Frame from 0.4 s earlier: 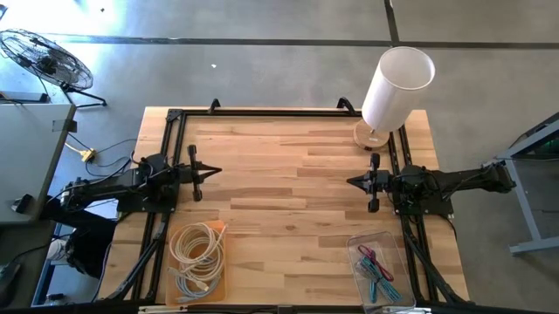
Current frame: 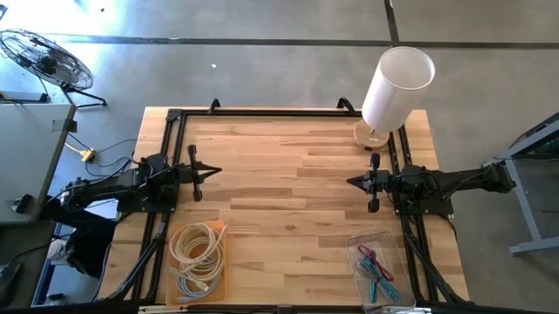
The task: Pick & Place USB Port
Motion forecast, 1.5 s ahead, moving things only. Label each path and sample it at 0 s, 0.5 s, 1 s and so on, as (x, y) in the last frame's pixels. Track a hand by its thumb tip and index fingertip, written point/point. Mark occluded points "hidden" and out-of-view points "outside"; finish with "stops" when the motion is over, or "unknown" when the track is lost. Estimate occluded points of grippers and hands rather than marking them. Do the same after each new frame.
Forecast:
human hand: outside (0, 288)/(13, 280) (0, 275)/(7, 268) (0, 275)/(6, 269)

